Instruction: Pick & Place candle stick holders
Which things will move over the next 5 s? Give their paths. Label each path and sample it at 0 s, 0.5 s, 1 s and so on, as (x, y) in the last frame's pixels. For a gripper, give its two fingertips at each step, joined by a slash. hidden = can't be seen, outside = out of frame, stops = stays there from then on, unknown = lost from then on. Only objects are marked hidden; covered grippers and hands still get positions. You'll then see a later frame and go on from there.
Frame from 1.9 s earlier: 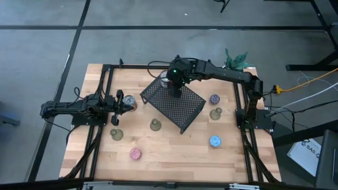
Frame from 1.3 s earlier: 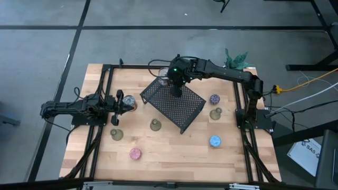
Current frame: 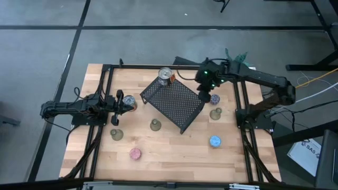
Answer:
robot's right gripper: (197, 89)/(197, 89) (214, 97)/(214, 97) (219, 106)/(219, 105) (221, 112)/(221, 108) (219, 114)/(221, 106) (217, 115)/(221, 107) (216, 113)/(221, 104) (215, 115)/(221, 106) stops

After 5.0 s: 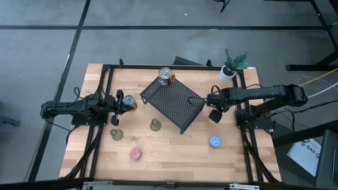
green glass candlestick holder: (215, 115) (215, 115) (215, 115) (217, 110) (216, 101) (208, 98) (198, 97) (189, 92) (184, 90) (181, 89) (180, 89)
robot's right gripper: (215, 114)/(220, 108) (216, 114)/(219, 108) (216, 114)/(219, 109) (217, 110)/(221, 105) (220, 103)/(223, 98) (209, 97)/(212, 91) (199, 95)/(201, 88) (190, 89)/(191, 83) (186, 87)/(187, 81) (182, 87)/(183, 80) (180, 87)/(181, 81)

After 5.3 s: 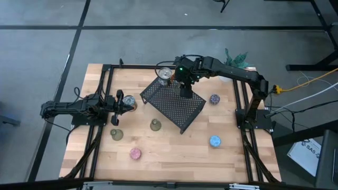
robot's right gripper: (180, 87)/(181, 81) (181, 88)/(182, 82) (180, 88)/(181, 81) (179, 88)/(180, 80) (180, 86)/(181, 76) (187, 86)/(188, 79) (187, 87)/(188, 84) (188, 84)/(188, 82) (186, 84)/(186, 82) (187, 82)/(187, 80) (197, 79)/(197, 78)

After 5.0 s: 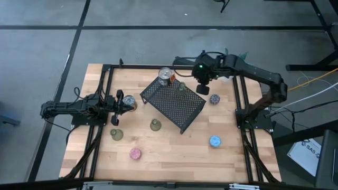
robot's right gripper: (197, 79)/(197, 78) (208, 86)/(209, 85) (213, 90)/(215, 85) (212, 88)/(218, 84) (213, 89)/(223, 88) (212, 93)/(223, 92) (212, 96)/(224, 95) stops

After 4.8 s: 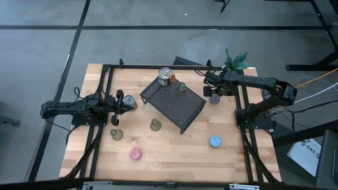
purple patterned candle tin: (214, 99) (214, 99) (214, 99) (214, 99) (215, 98) (216, 96) (216, 93) (218, 89) (211, 86) (204, 90) (200, 93)
robot's right gripper: (211, 95)/(223, 95) (209, 98)/(221, 98) (209, 100)/(221, 101) (208, 99)/(219, 100) (209, 99)/(219, 100) (211, 99)/(221, 99) (211, 95)/(221, 93) (212, 93)/(221, 88) (208, 90)/(214, 83) (202, 94)/(204, 84) (198, 101)/(198, 91)

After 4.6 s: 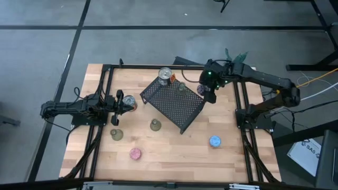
purple patterned candle tin: (202, 90) (199, 93) (197, 96) (195, 98) stops
robot's right gripper: (201, 95)/(203, 85) (197, 102)/(197, 92) (195, 104)/(196, 94) (194, 104)/(194, 94) (194, 104)/(195, 93) (194, 104)/(195, 93) (194, 104)/(195, 93) (194, 103)/(195, 93) (194, 103)/(195, 92) (194, 104)/(195, 92) (197, 102)/(198, 90)

